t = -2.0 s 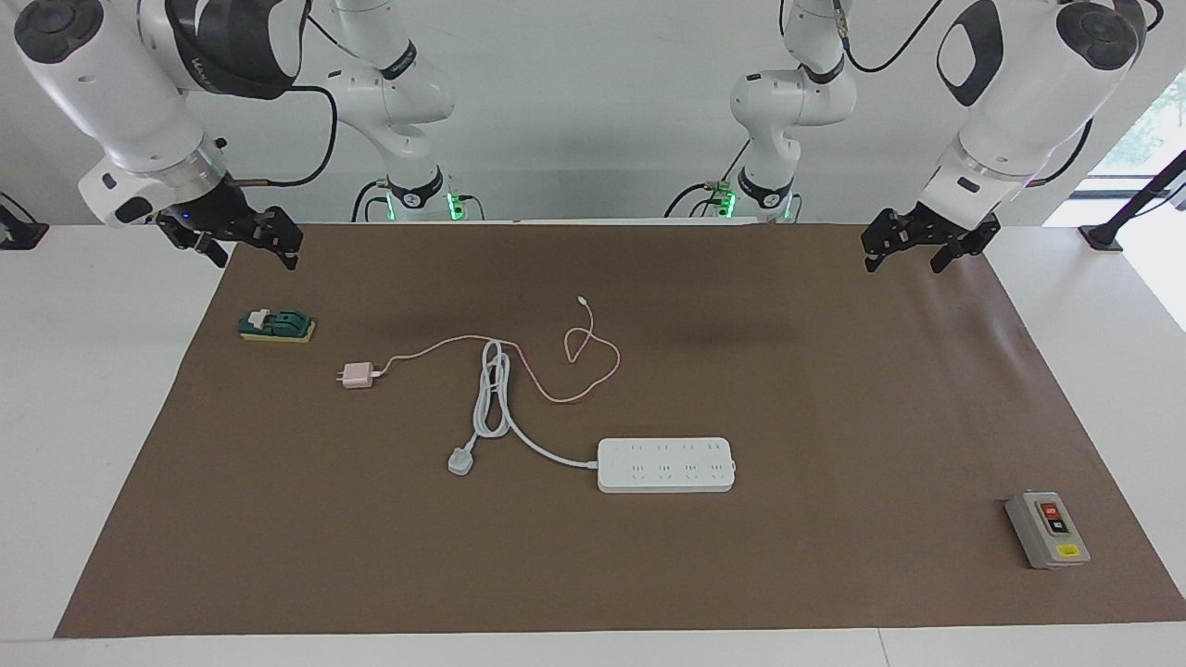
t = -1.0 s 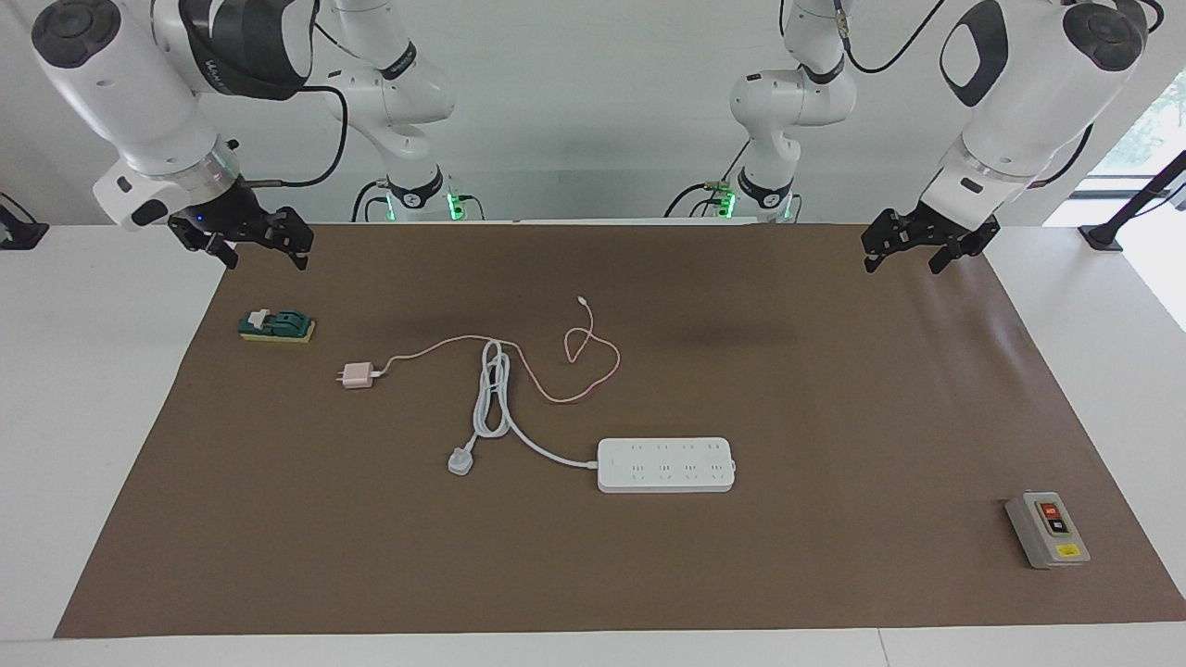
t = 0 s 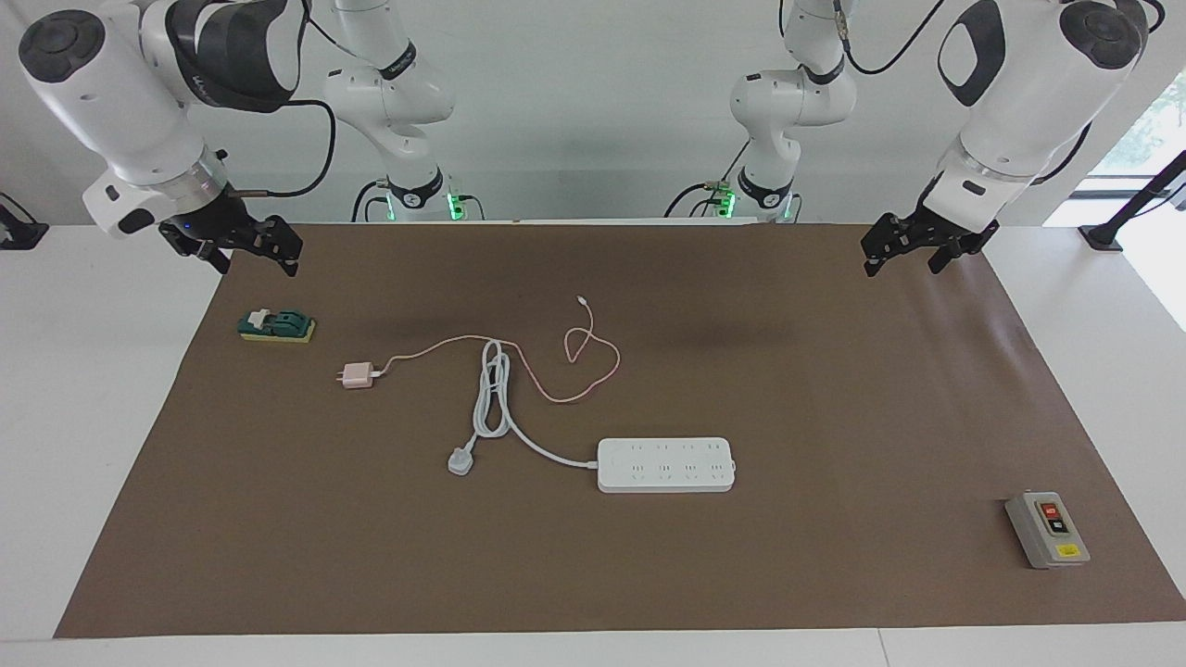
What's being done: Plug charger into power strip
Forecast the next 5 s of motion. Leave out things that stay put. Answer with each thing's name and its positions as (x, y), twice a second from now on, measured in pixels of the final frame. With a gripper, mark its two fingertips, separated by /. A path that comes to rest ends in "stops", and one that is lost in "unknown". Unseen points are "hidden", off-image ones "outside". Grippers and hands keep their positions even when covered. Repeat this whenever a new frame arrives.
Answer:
pink charger with cable: (358, 374) (358, 374) (358, 374) (358, 374) (358, 374) (358, 374) (358, 374) (358, 372) (373, 367) (440, 357) (507, 351)
robot's left gripper: (873, 270)/(932, 267) (827, 275)/(880, 279) (737, 281)/(783, 291) (725, 306)/(751, 320) (747, 330)/(749, 354) (719, 318)/(708, 344) (681, 334)/(673, 357) (660, 347)/(653, 369) (651, 348)/(643, 368) stops
robot's right gripper: (228, 268)/(291, 271) (279, 262)/(318, 288) (316, 292)/(320, 336) (330, 322)/(322, 368) (350, 337)/(347, 380) (350, 348)/(348, 390) (349, 352)/(348, 393) (353, 365)/(353, 386) (368, 363)/(367, 385) (437, 344)/(436, 368) (512, 343)/(511, 367)

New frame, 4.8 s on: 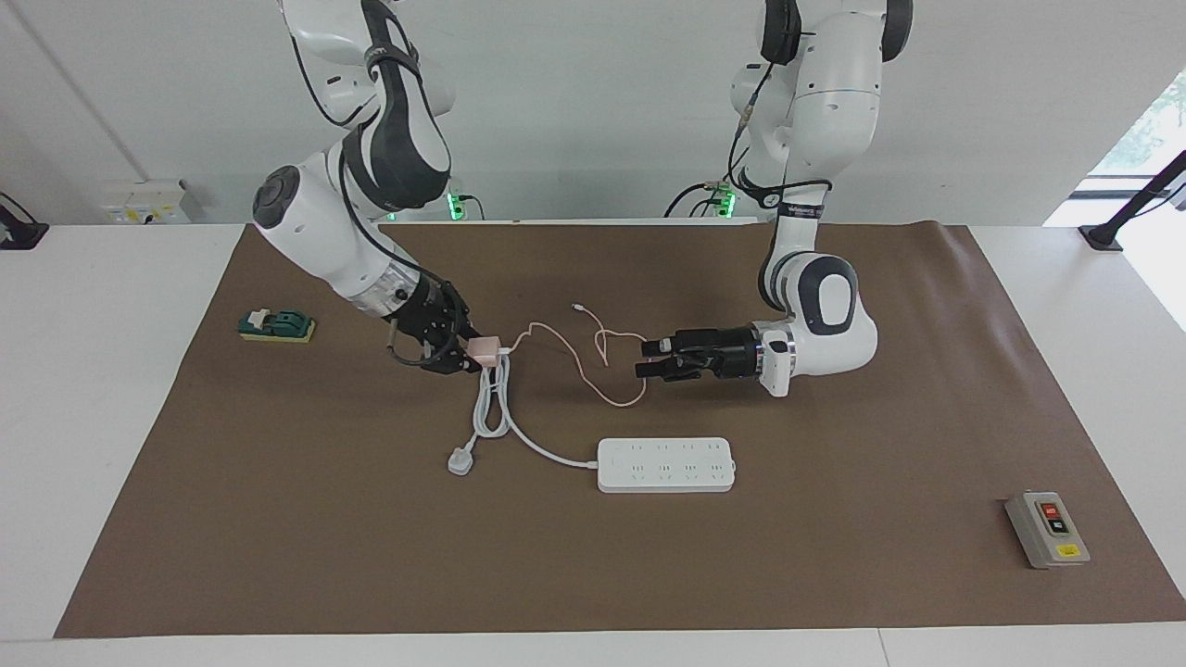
pink charger with cable: (482, 350) (539, 353) (580, 365) (603, 367) (621, 356) stops
robot's left gripper: (646, 351)/(639, 371) (648, 351)/(641, 372) (649, 350)/(643, 375) (648, 349)/(643, 377) (648, 350)/(643, 378) (646, 351)/(642, 379) (641, 349)/(637, 376) (644, 344)/(640, 372) (635, 331)/(632, 359) (634, 331)/(631, 358) (625, 341)/(624, 350)
robot's right gripper: (480, 344)/(479, 368) (531, 344)/(530, 368) (572, 357)/(572, 381) (593, 360)/(595, 384) (609, 348)/(612, 372) stops

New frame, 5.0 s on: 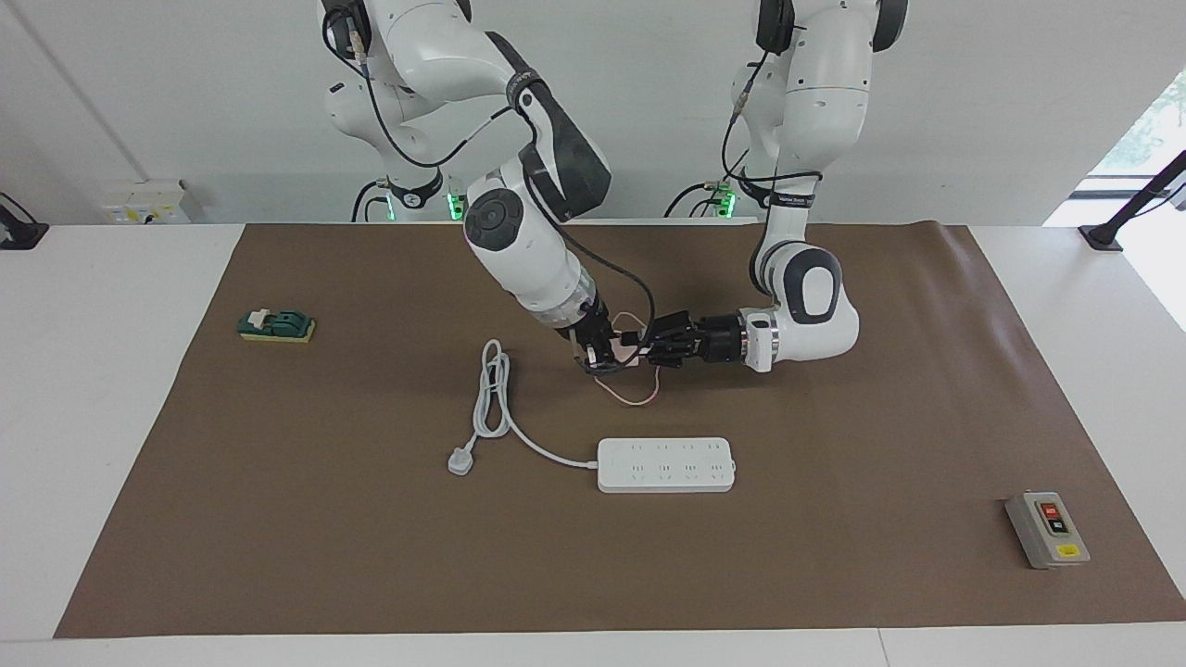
pink charger with cable: (626, 348) (636, 348) (678, 348) (727, 342) (779, 332) (809, 331) (825, 325) (836, 313) (822, 308) (833, 324) (810, 352)
robot's left gripper: (625, 341)/(624, 350) (629, 339)/(628, 349) (681, 336)/(681, 345) (730, 331)/(733, 341) (780, 317)/(788, 326) (806, 316)/(818, 324) (833, 307)/(847, 312) (832, 304)/(848, 303) (812, 300)/(826, 294) (819, 318)/(833, 312) (797, 347)/(807, 334)
robot's right gripper: (612, 343)/(615, 367) (614, 341)/(618, 367) (603, 332)/(609, 381) (521, 325)/(535, 372) (420, 289)/(456, 326) (329, 271)/(381, 290) (318, 263)/(371, 281) (318, 263)/(371, 280) (298, 260)/(351, 276) (267, 261)/(326, 272) (255, 262)/(316, 268)

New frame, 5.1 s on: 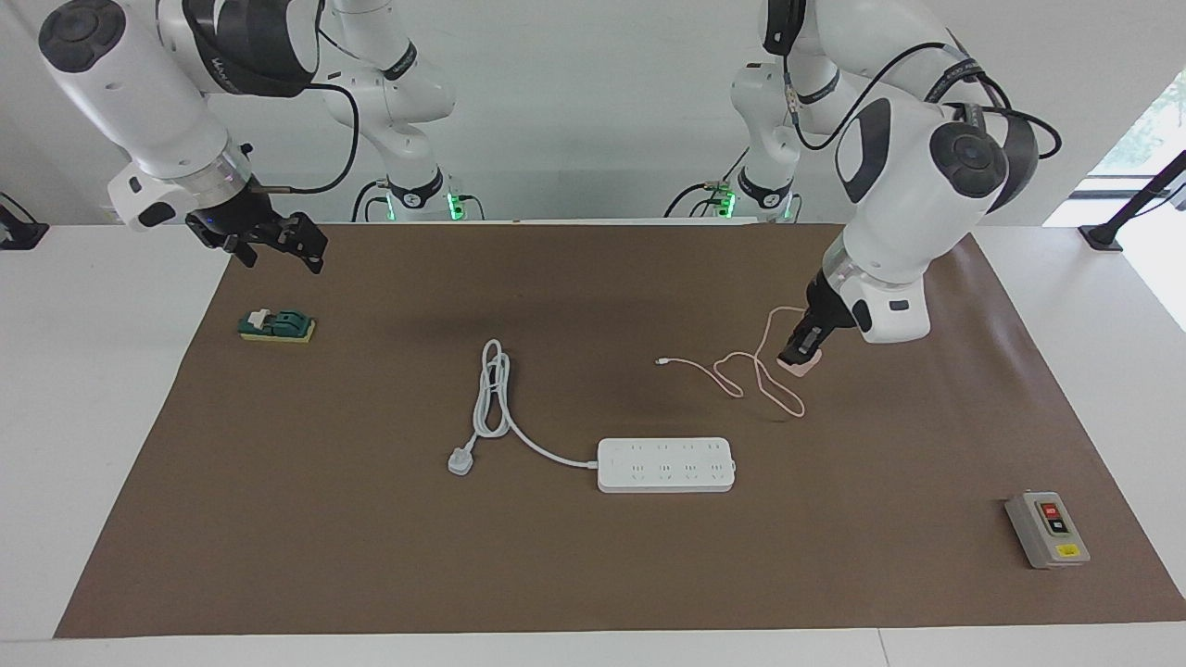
pink charger with cable: (801, 359) (750, 401) (735, 419) (714, 436) (711, 441) (722, 446) stops
robot's left gripper: (787, 360)/(795, 345) (740, 403)/(743, 387) (729, 424)/(726, 406) (701, 444)/(700, 427) (704, 446)/(704, 429) (716, 451)/(716, 434) stops

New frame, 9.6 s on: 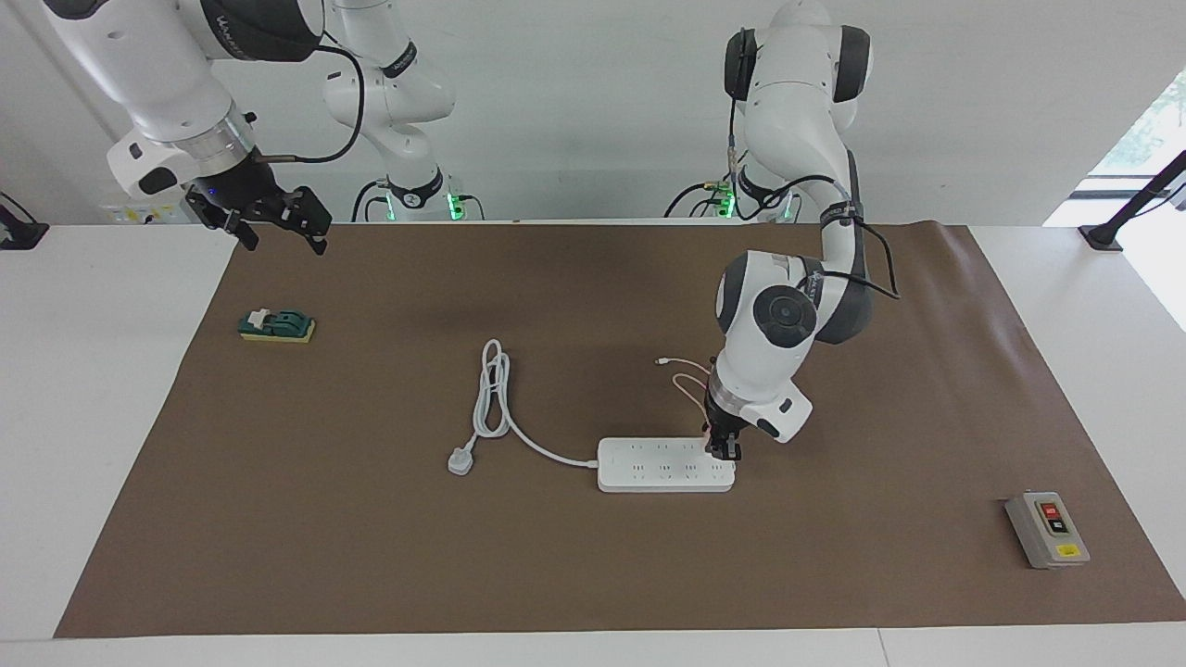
robot's left gripper: (712, 448)/(709, 432) (712, 448)/(709, 432) (711, 449)/(709, 432) (711, 449)/(709, 432) (757, 439)/(749, 401) (786, 394)/(788, 355) (865, 293)/(893, 269) (901, 257)/(956, 243) (878, 250)/(933, 241) (880, 258)/(937, 247) (881, 279)/(937, 269)

